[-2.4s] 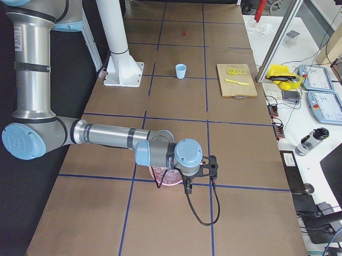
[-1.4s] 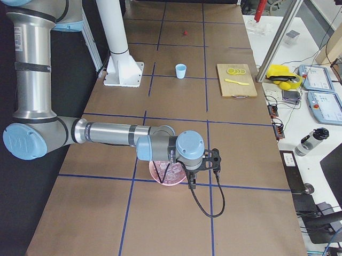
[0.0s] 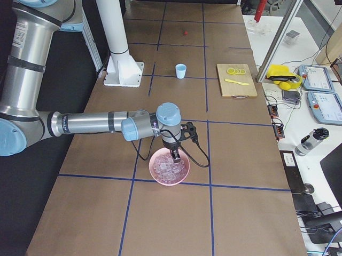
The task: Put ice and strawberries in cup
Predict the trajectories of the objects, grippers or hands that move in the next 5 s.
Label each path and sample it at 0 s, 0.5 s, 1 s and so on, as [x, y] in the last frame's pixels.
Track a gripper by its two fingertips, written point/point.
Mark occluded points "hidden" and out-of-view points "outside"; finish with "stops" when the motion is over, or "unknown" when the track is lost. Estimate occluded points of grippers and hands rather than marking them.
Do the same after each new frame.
clear ice cube: [165, 170] [165, 170] [165, 170] [165, 170] [165, 170] [165, 170] [165, 170] [165, 170] [165, 169] [165, 169] [167, 162]
robot's right gripper: [172, 148]/[176, 161] [166, 153]/[170, 163] [164, 156]/[167, 164] [162, 159]/[166, 167] [160, 160]/[164, 168] [160, 161]/[163, 169] [160, 163]/[163, 171] [160, 163]/[163, 171] [160, 163]/[163, 171] [160, 163]/[163, 169] [161, 163]/[163, 167]

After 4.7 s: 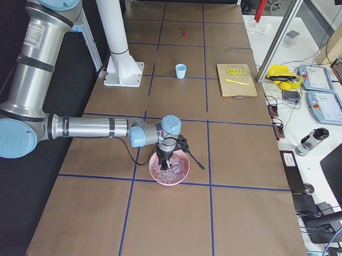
clear ice cube: [165, 169] [168, 156] [180, 129] [188, 103] [187, 88] [185, 72] [184, 64] [182, 65] [181, 66] hidden hidden
robot's right gripper: [160, 164]/[163, 169] [163, 157]/[164, 160] [174, 128]/[176, 131] [190, 91]/[191, 94] [187, 70]/[188, 73] [185, 62]/[185, 64] [183, 61]/[183, 64] [181, 63]/[181, 65] [180, 63]/[180, 66] [180, 59]/[181, 67] [184, 57]/[184, 65]

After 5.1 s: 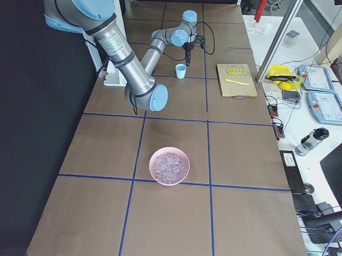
robot's right gripper: [187, 56]/[187, 66] [196, 67]/[198, 78] [192, 98]/[197, 109] [181, 129]/[186, 142] [177, 147]/[183, 160] [174, 156]/[180, 169] [172, 163]/[178, 174] [173, 165]/[178, 175] [173, 166]/[178, 175] [172, 167]/[177, 175] [173, 168]/[175, 171]

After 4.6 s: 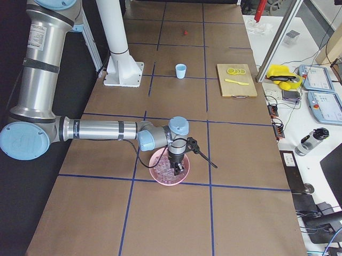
clear ice cube: [178, 173] [178, 167] [185, 144] [197, 110] [192, 82] [181, 63] [181, 64] [180, 65] [180, 66] hidden hidden
robot's right gripper: [172, 167]/[176, 175] [173, 167]/[175, 170] [178, 147]/[180, 150] [194, 108]/[196, 112] [190, 73]/[191, 76] [181, 62]/[181, 64] [178, 62]/[178, 64] [179, 63]/[179, 65] [179, 60]/[179, 65] [179, 56]/[179, 64] [180, 68]/[182, 76]

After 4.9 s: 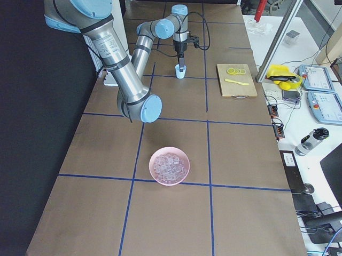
robot's right gripper: [180, 64]/[181, 72] [179, 84]/[183, 92] [172, 113]/[178, 124] [167, 140]/[173, 153] [165, 152]/[171, 165] [167, 158]/[172, 169] [167, 162]/[173, 172] [166, 167]/[171, 176] [166, 168]/[171, 177] stops

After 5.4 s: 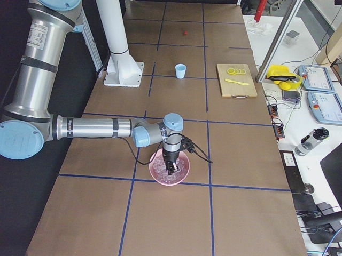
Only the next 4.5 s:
clear ice cube: [172, 173] [173, 164] [181, 127] [189, 86] [187, 69] [181, 63] [181, 64] hidden hidden hidden
robot's left gripper: outside outside outside outside outside outside outside outside outside [189, 6]/[189, 11]
robot's right gripper: [168, 170]/[170, 174] [170, 163]/[172, 167] [185, 123]/[187, 126] [193, 79]/[193, 82] [186, 61]/[186, 63] [182, 61]/[182, 63] [181, 63]/[181, 65] [181, 61]/[181, 66] [185, 56]/[184, 64] [192, 59]/[192, 69]

